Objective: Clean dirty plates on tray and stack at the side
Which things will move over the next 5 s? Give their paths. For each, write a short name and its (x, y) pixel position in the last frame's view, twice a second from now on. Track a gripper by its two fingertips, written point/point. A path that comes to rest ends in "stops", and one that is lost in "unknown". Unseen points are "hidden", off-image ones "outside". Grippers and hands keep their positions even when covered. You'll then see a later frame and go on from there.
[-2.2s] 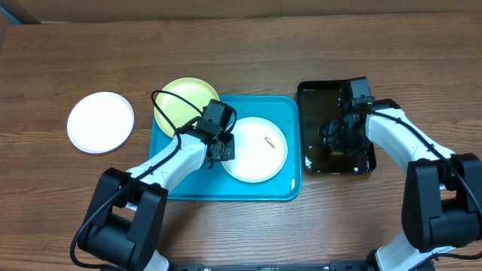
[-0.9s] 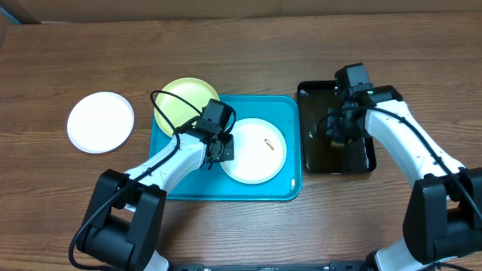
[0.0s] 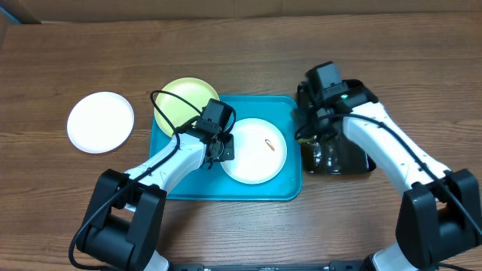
white plate: (254, 151) (254, 151) (254, 151) (253, 151) (252, 151) (252, 151) (252, 151) (252, 152) (251, 155) (250, 157) (254, 124)
green and yellow sponge: (304, 126) (285, 138) (274, 146) (265, 146) (284, 134) (332, 125) (338, 135) stops
robot's left gripper: (220, 151)/(220, 151) (220, 151)/(220, 151) (220, 151)/(220, 151) (218, 151)/(219, 151) (218, 151)/(219, 151) (218, 151)/(220, 151) (214, 152)/(223, 151) (212, 152)/(225, 152) (213, 156)/(221, 155) (216, 159)/(216, 159) (218, 121)/(218, 121)
robot's right gripper: (301, 126)/(301, 126) (277, 133)/(277, 133) (276, 141)/(276, 141) (260, 153)/(260, 153) (280, 125)/(280, 125) (340, 124)/(340, 124) (328, 137)/(355, 142) (359, 91)/(395, 104) stops

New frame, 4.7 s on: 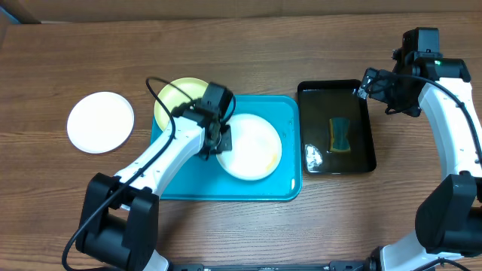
white plate: (249, 147) (258, 108) (296, 98) (316, 102) (323, 100) (322, 97) (322, 93) (298, 95) (169, 94) (93, 116) (94, 121)
robot's left gripper: (215, 145)/(216, 145) (224, 107)/(224, 107) (259, 95)/(259, 95) (282, 93)/(282, 93) (299, 89)/(299, 89) (294, 86)/(295, 86) (294, 82)/(294, 82) (267, 87)/(267, 87) (152, 98)/(153, 98) (58, 147)/(58, 147) (68, 148)/(76, 136)

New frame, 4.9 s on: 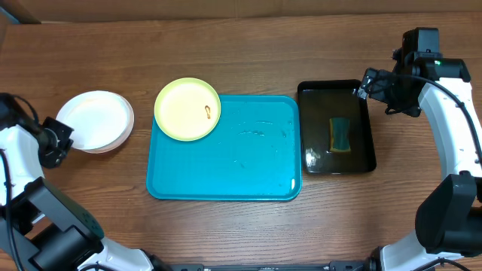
yellow plate: (187, 109) (187, 109) (187, 109) (187, 109) (200, 126) (211, 131) (222, 136) (224, 132) stops
robot's left gripper: (70, 144)/(70, 144) (94, 138)/(110, 115) (153, 120)/(169, 113) (156, 129)/(171, 123) (171, 140)/(171, 140) (188, 142)/(200, 139) (190, 128)/(198, 126) (193, 134)/(194, 134) (190, 142)/(197, 141) stops
robot's right gripper: (361, 91)/(397, 105) (361, 91)/(397, 105) (361, 91)/(397, 105) (361, 91)/(397, 105) (361, 91)/(397, 105) (361, 91)/(397, 105) (352, 90)/(386, 104) (342, 110)/(369, 120) (324, 130)/(352, 134) (333, 141)/(340, 142) (325, 126)/(346, 129)

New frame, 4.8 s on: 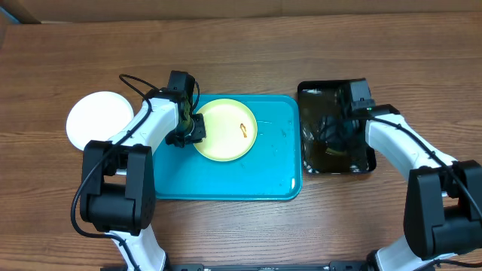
yellow plate: (224, 129) (224, 130) (223, 131) (223, 131) (227, 133) (230, 135) (230, 135) (230, 135) (231, 135) stops
green and yellow sponge: (337, 139) (336, 136) (336, 134) (342, 128) (347, 128) (319, 124) (271, 127) (244, 141) stops
robot's left gripper: (189, 141)/(197, 139) (189, 139)/(197, 138) (191, 139)/(195, 138) (190, 141)/(196, 140) (198, 138)/(198, 138) (194, 139)/(204, 138) stops
robot's right gripper: (324, 130)/(348, 133) (324, 132)/(348, 135) (339, 150)/(340, 150) (349, 130)/(350, 130) (350, 133)/(351, 133) (339, 132)/(339, 132) (268, 124)/(268, 124) (256, 139)/(257, 139) (256, 134)/(258, 133) (252, 134)/(265, 129) (257, 132)/(257, 132)

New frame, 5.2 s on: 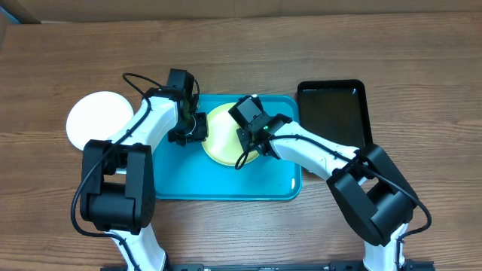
yellow plate: (234, 134) (224, 142) (224, 142) (225, 142) (226, 137) (225, 113) (255, 87) (291, 88) (317, 96) (311, 98) (259, 100)
green and yellow sponge: (248, 140) (232, 139) (271, 98) (336, 120) (332, 135) (332, 135) (332, 135) hidden hidden hidden (332, 135)
robot's left gripper: (194, 139)/(204, 137) (194, 139)/(203, 137) (193, 139)/(203, 137) (193, 140)/(204, 138) (198, 145)/(198, 145) (193, 123)/(193, 123) (215, 81)/(215, 81) (277, 80)/(278, 80) (300, 81)/(300, 81) (299, 83)/(299, 83) (236, 78)/(236, 78)
robot's right gripper: (256, 135)/(256, 135) (234, 140)/(234, 140) (286, 95)/(286, 95) (336, 125)/(338, 126) (340, 106)/(374, 117) (405, 91)/(438, 113) stops

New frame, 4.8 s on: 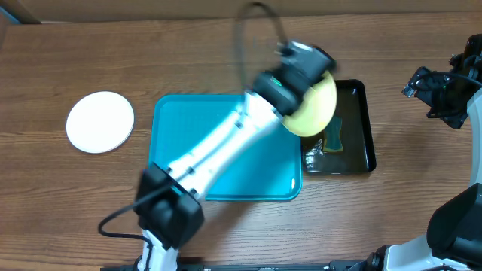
yellow plate: (307, 99) (187, 101) (108, 113) (100, 126) (101, 120) stops
robot's left gripper: (275, 84)/(275, 84) (149, 95)/(149, 95) (73, 140)/(73, 140) (72, 153)/(93, 122) (126, 126)/(146, 100) (179, 116)/(210, 106) (197, 119)/(230, 115) stops
robot's right gripper: (406, 91)/(439, 113) (406, 91)/(439, 114) (406, 91)/(439, 113) (406, 91)/(439, 114) (406, 91)/(439, 113) (406, 91)/(439, 114) (406, 91)/(439, 113) (413, 75)/(451, 98) (399, 101)/(449, 109) (459, 226)/outside (455, 217)/outside

